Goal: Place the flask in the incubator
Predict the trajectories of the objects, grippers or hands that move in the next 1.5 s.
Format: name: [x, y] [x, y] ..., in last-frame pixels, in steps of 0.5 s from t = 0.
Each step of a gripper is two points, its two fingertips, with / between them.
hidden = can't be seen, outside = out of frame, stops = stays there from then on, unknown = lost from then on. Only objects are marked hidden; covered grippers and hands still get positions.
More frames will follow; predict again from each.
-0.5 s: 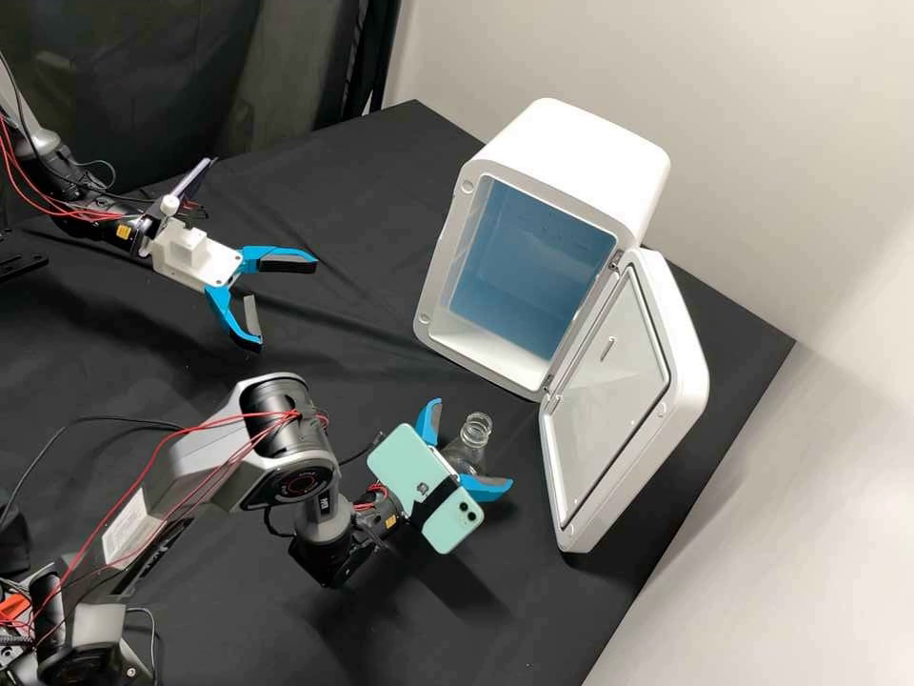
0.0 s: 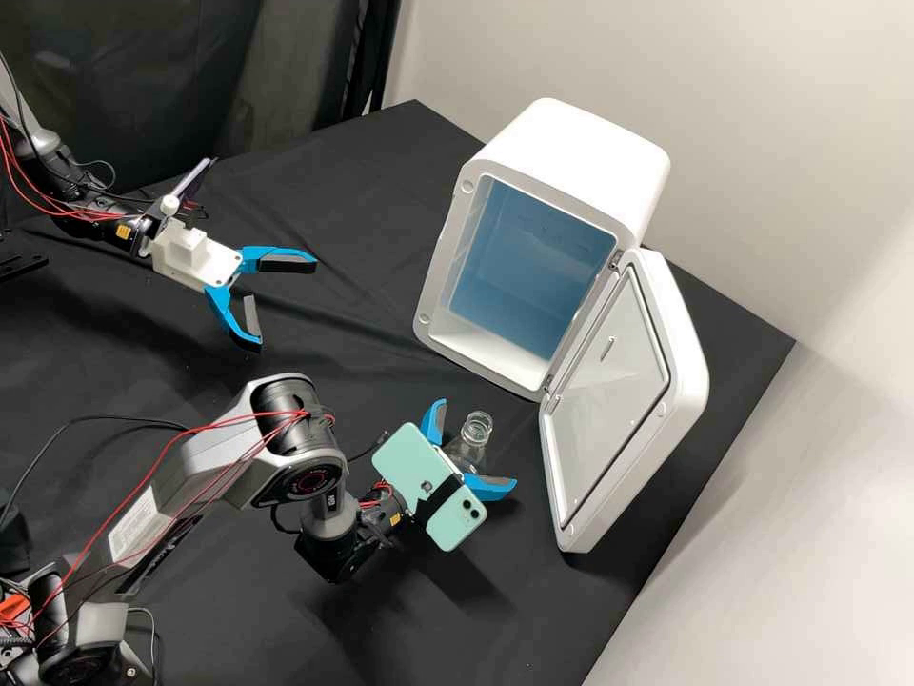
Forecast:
right gripper: [444, 402]/[517, 483] [449, 406]/[520, 488] [455, 410]/[514, 480] [462, 414]/[509, 472]

